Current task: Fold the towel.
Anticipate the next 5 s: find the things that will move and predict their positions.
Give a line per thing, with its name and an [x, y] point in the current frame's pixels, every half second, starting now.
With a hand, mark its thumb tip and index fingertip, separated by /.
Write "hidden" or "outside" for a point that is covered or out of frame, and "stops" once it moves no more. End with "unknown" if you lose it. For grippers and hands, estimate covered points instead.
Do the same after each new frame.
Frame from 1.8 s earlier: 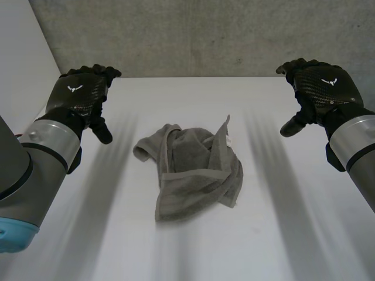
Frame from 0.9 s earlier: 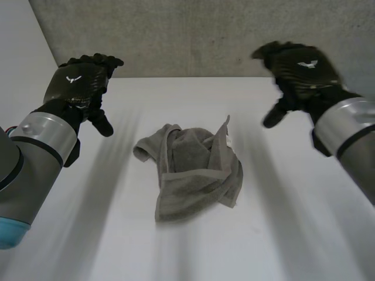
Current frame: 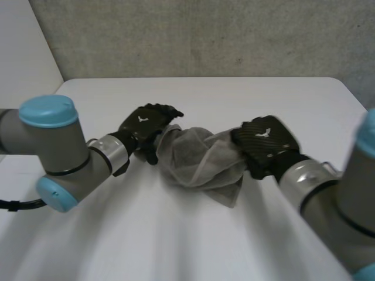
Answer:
gray towel: [198, 159] [197, 73] [193, 71] [195, 154] [205, 166] [205, 166] [205, 166] [200, 163] [192, 156] [205, 152] [208, 152]
left robot hand: [154, 162]/[181, 114] outside outside [161, 174]/[182, 134] [128, 173]/[155, 122] [116, 184]/[143, 133] [114, 186]/[141, 135] [114, 184]/[140, 132] [113, 182]/[140, 131] [108, 182]/[132, 136] [115, 190]/[138, 148]
right robot hand: [247, 162]/[234, 141] outside outside [287, 147]/[270, 117] [293, 205]/[260, 150] [301, 226]/[270, 175] [301, 223]/[276, 177] [300, 204]/[283, 173] [304, 180]/[292, 164] [343, 164]/[334, 149] [346, 164]/[338, 149]

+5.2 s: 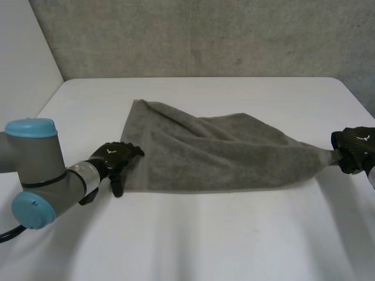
gray towel: [208, 152] [210, 152] [211, 151] [249, 130] [214, 169] [182, 12] [192, 91] [197, 139] [197, 143] [198, 155] [202, 152]
left robot hand: [118, 194]/[142, 154] [120, 184]/[138, 153] [123, 170]/[133, 163] [94, 110]/[103, 104] [90, 124]/[98, 118] outside outside [73, 143]/[80, 136] [60, 139]/[67, 132] [29, 134]/[37, 127] [81, 124]/[87, 118]
right robot hand: [345, 166]/[336, 150] [344, 167]/[336, 152] [344, 167]/[336, 152] [373, 102]/[365, 85] [326, 149]/[309, 142] outside outside [284, 187]/[268, 162] [304, 170]/[289, 153] [339, 145]/[321, 133] [309, 128]/[299, 117]

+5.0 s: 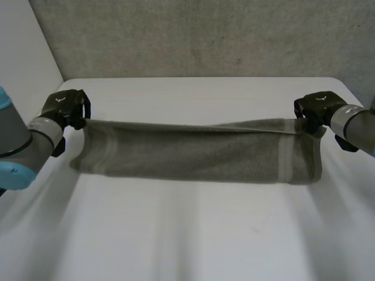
gray towel: [202, 152] [198, 155] [198, 155] [198, 155] [198, 152] [201, 151] [205, 151] [211, 151] [200, 154] [194, 157] [192, 159]
left robot hand: [81, 124]/[87, 118] [96, 143]/[104, 100] [92, 144]/[104, 107] [92, 154]/[111, 119] [92, 146]/[108, 105] [89, 151]/[106, 108] [86, 159]/[105, 116] [85, 161]/[105, 116] [92, 146]/[113, 98] [100, 138]/[119, 87] [115, 138]/[135, 86]
right robot hand: [309, 128]/[299, 117] [302, 144]/[289, 105] [311, 138]/[299, 109] [301, 165]/[288, 139] [302, 158]/[289, 120] [310, 159]/[298, 126] [320, 162]/[310, 139] [314, 163]/[305, 146] [210, 172]/[196, 155] [159, 171]/[137, 147] [175, 154]/[147, 113]

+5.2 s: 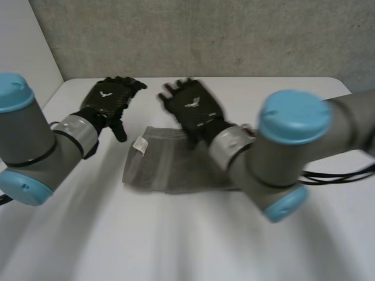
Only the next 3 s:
gray towel: [191, 160] [192, 160] [193, 159] [198, 165] [203, 170] stops
left robot hand: [122, 139]/[145, 87] [145, 163]/[168, 114] [143, 167]/[163, 119] [150, 154]/[168, 101] [157, 140]/[172, 82] [178, 161]/[191, 109] [160, 137]/[172, 75]
right robot hand: [190, 145]/[161, 96] [248, 169]/[235, 140] [249, 182]/[239, 164] [240, 174]/[227, 140] [231, 165]/[214, 117] [229, 179]/[215, 132] [261, 145]/[254, 88]

